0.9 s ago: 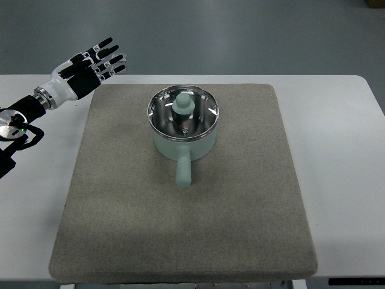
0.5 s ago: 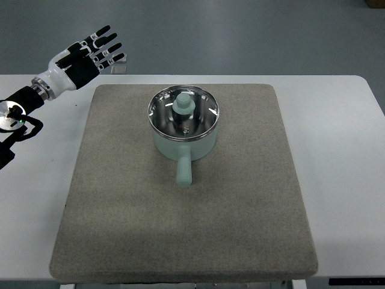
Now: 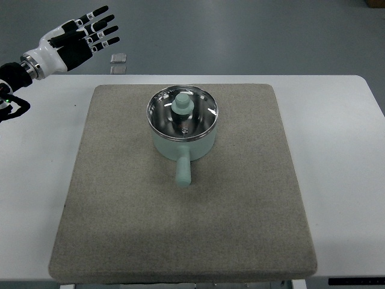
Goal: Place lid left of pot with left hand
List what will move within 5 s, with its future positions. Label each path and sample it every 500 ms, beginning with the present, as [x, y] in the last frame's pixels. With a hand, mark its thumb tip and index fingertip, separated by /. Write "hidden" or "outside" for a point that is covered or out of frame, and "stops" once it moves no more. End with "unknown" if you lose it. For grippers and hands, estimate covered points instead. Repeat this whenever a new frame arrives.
white and black robot hand: [106, 23]/[107, 8] [122, 49]/[134, 25] [138, 74]/[162, 42] [152, 96]/[186, 57] [158, 104]/[194, 68] [164, 111]/[203, 80] [170, 115]/[207, 91] [170, 112]/[204, 90] [170, 114]/[201, 93] [171, 111]/[195, 97] [175, 107]/[192, 99]

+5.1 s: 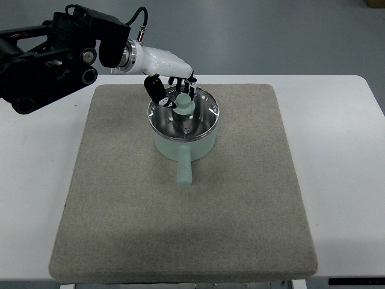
glass lid with mint green knob: [183, 113] [183, 113] [183, 109] [172, 100] [152, 100] [127, 107] [103, 114] [114, 128] stops
white and black robot hand: [176, 107]/[191, 99] [177, 106]/[191, 100] [178, 101]/[192, 95] [165, 92]/[179, 86] [145, 93]/[158, 86] [120, 101]/[132, 92] [95, 109]/[107, 99] [103, 119]/[115, 107] [103, 93]/[106, 59] [89, 40]/[78, 9] [83, 30]/[79, 8]

